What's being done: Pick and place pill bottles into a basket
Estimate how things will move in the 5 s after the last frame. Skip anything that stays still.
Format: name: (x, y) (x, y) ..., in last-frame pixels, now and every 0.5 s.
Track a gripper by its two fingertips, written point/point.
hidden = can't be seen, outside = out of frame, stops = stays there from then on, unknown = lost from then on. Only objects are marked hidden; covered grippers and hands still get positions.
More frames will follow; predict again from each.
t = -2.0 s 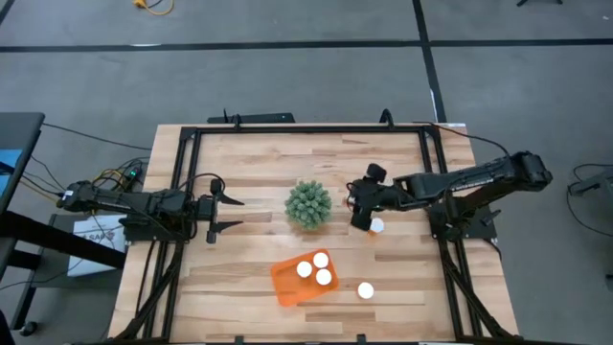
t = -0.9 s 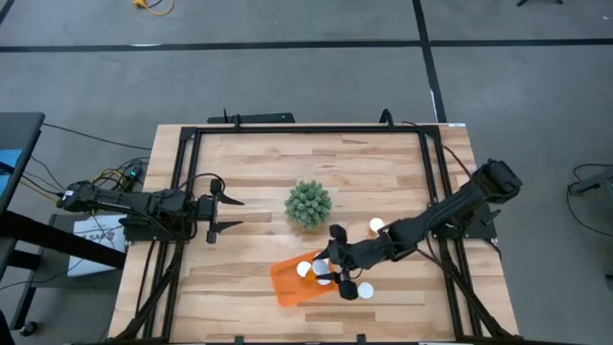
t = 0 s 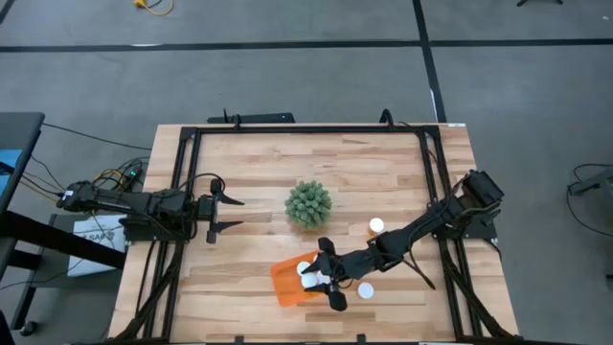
white-capped amber pill bottle: (365, 290) (365, 290) (365, 290) (365, 290) hidden hidden hidden hidden hidden (319, 291) (303, 278)
robot's right gripper: (305, 289)/(302, 275) (301, 287)/(299, 273) (302, 285)/(300, 271) (305, 290)/(302, 270) (337, 296)/(334, 274) (358, 299)/(359, 278) (362, 295)/(365, 277) (355, 290)/(357, 277) (349, 298)/(351, 284) (322, 298)/(323, 283) (299, 284)/(300, 269)

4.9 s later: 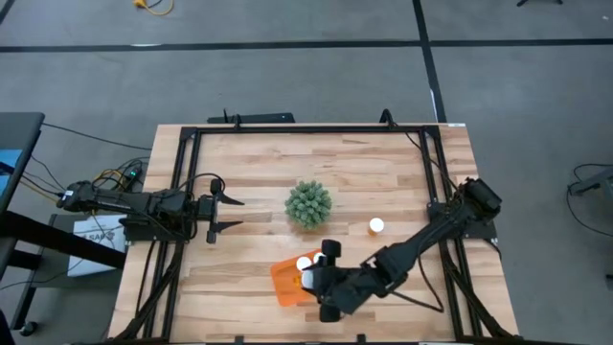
white-capped amber pill bottle: (306, 279) (293, 273) (289, 271) (287, 268) hidden hidden hidden hidden (283, 266) stops
robot's right gripper: (303, 287)/(304, 271) (289, 280)/(289, 266) (283, 280)/(284, 265) (282, 273)/(283, 259) (284, 272)/(285, 258) (284, 273)/(286, 259) (282, 276)/(283, 262) (281, 275)/(282, 258) (287, 273)/(288, 256) (314, 281)/(314, 263) (347, 273)/(350, 258)

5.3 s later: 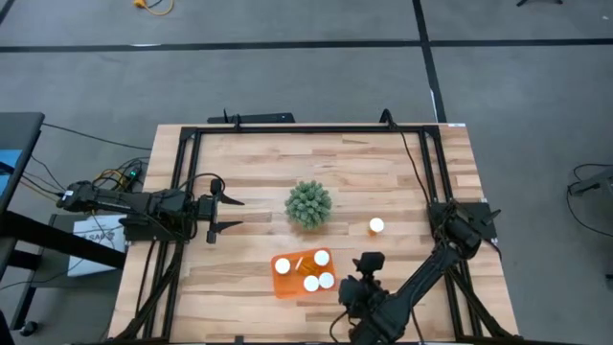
robot's right gripper: (350, 273)/(354, 258) (345, 317)/(344, 299) (342, 316)/(342, 305) (329, 329)/(328, 318) outside outside/(317, 335) (339, 299)/(336, 287) (338, 271)/(335, 260) (346, 244)/(345, 234) (345, 227)/(345, 217) (345, 203)/(347, 195)

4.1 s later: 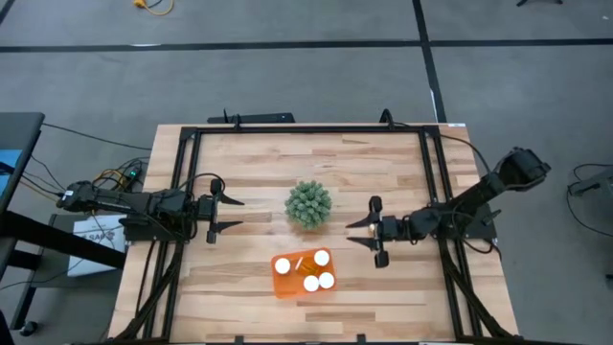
white-capped amber pill bottle: (375, 227) (375, 227) (375, 227) (375, 227) (375, 227) (375, 227) (375, 227) (374, 227) (374, 227) (357, 230) (336, 241)
robot's right gripper: (346, 238)/(345, 228) (344, 221)/(345, 212) (347, 199)/(349, 192) (363, 202)/(367, 195) (370, 218)/(376, 204) (380, 227)/(385, 212) (379, 234)/(383, 220) (372, 235)/(376, 220) (370, 232)/(373, 221) (358, 232)/(360, 221) (334, 249)/(333, 236)

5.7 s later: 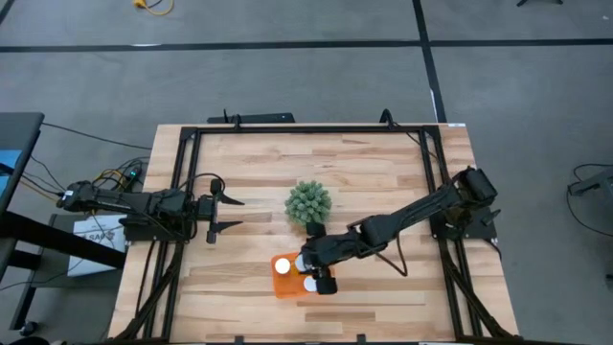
white-capped amber pill bottle: (302, 265) (299, 275) (295, 280) (294, 281) (293, 286) stops
robot's right gripper: (300, 272)/(298, 259) (295, 284)/(293, 270) (293, 287)/(291, 274) (291, 288)/(289, 272) (291, 290)/(287, 271) (303, 289)/(297, 268) (329, 288)/(321, 268) (361, 278)/(350, 257) (378, 266)/(367, 245) (387, 250)/(379, 229) (378, 232)/(375, 212)

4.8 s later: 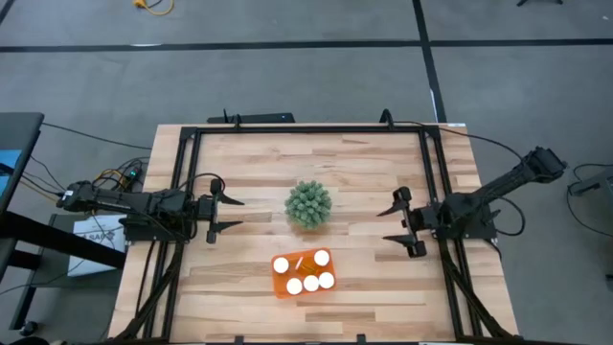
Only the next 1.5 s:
robot's right gripper: (382, 238)/(377, 217) (375, 222)/(373, 203) (377, 216)/(376, 198) (380, 211)/(381, 193)

